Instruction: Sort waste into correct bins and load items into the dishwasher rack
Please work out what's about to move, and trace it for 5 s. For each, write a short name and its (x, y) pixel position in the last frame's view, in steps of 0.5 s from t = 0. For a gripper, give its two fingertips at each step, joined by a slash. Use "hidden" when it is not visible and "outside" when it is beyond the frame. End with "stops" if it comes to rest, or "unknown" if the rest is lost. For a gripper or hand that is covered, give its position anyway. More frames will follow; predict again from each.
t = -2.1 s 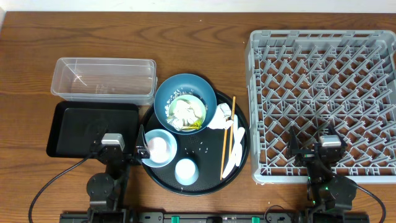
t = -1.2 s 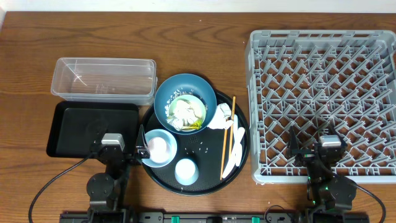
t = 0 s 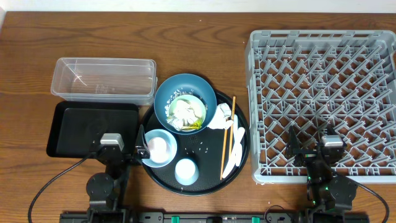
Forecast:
crumpled white tissue: (185, 112) (185, 112) (185, 112) (185, 112) (185, 112) (185, 112) (185, 112) hidden hidden hidden (119, 90)
robot's left gripper: (110, 127)/(142, 128) (106, 122)/(140, 122) (122, 121)/(153, 117) (137, 115)/(165, 110) (166, 113)/(194, 114) (179, 115)/(199, 117) (187, 116)/(188, 116) (180, 101)/(181, 101) (137, 78)/(137, 78) (130, 92)/(146, 87) (180, 128)/(197, 123)
robot's right gripper: (292, 127)/(326, 126) (297, 123)/(333, 123) (297, 118)/(331, 121) (294, 118)/(327, 121) stops

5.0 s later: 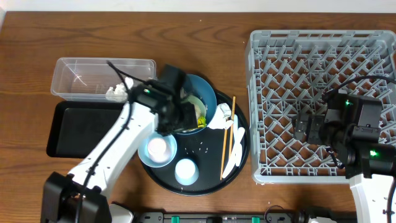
yellow foil wrapper: (187, 118) (187, 118) (187, 118) (188, 118) (189, 118) (184, 110) (156, 90) (128, 79) (135, 83) (139, 83) (139, 83)
robot's left gripper: (180, 128)/(197, 123) (180, 132)/(197, 125) (186, 130)/(193, 127) (184, 127)/(190, 124) (182, 125)/(189, 123) (185, 123)/(185, 122) (142, 85)/(143, 85) (114, 84)/(116, 83) (115, 87)/(126, 80) (145, 85)/(158, 81) (201, 111)/(216, 114)

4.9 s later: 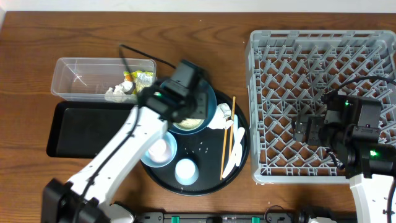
folded white napkin: (221, 118) hidden hidden hidden hidden hidden hidden (125, 85) (126, 86) hidden (126, 86)
robot's left gripper: (193, 106)/(208, 107) (221, 128)/(237, 134) (221, 128)/(237, 134) (222, 122)/(236, 127) (226, 125)/(229, 126) (228, 120)/(229, 120) (184, 84)/(185, 84) (121, 71)/(123, 71) (116, 79)/(129, 74) (118, 106)/(134, 100) (84, 133)/(108, 116)
robot's right gripper: (293, 121)/(326, 125) (293, 121)/(326, 125) (293, 121)/(326, 125) (293, 122)/(326, 125) (293, 122)/(326, 126) (293, 122)/(326, 126) (293, 122)/(326, 126) (293, 122)/(326, 126) (293, 123)/(326, 127) (291, 123)/(324, 126) (270, 124)/(300, 120)

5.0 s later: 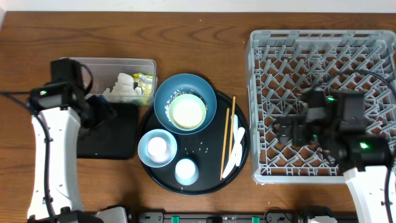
light blue cup: (186, 172) (186, 172) (186, 172) hidden hidden (187, 168) (195, 148) (254, 89) (343, 52) (359, 57) (375, 63)
robot's right gripper: (270, 124)/(300, 120) (210, 148)/(234, 129) (183, 168)/(205, 147) (175, 178)/(196, 155) (178, 175)/(194, 159) (182, 173)/(194, 161) (182, 150)/(196, 139) (258, 79)/(276, 78) (348, 47)/(367, 54) (365, 40)/(383, 46) (381, 53)/outside

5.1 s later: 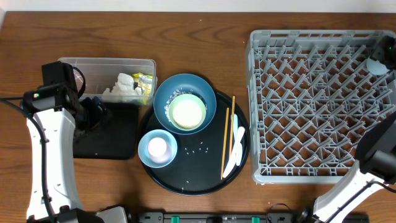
light blue cup: (378, 64) (373, 62) (367, 63) (363, 65) stops
robot's right gripper: (381, 52)/outside (375, 53)/(391, 60) (361, 51)/(390, 64) (362, 49)/(388, 60) (362, 53)/(373, 57) (363, 50)/(374, 54) (368, 50)/(382, 56) (366, 54)/(386, 63) (307, 46)/(333, 49) (207, 96)/(229, 83) (164, 149)/(180, 126)

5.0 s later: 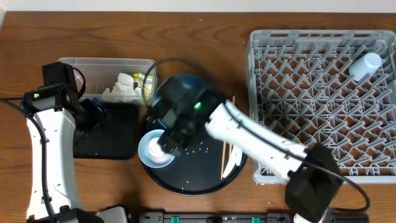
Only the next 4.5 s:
pale pink cup: (158, 148) (158, 148) (158, 148) (158, 148) hidden (163, 140) (213, 124) (296, 97) (379, 71) (384, 84)
robot's right gripper: (164, 149)/(180, 126) (153, 159)/(167, 135) (155, 158)/(168, 137) (150, 162)/(162, 141) (152, 156)/(161, 141) (156, 154)/(165, 141) (194, 104)/(208, 93) (312, 58)/(330, 59) (387, 63)/outside outside

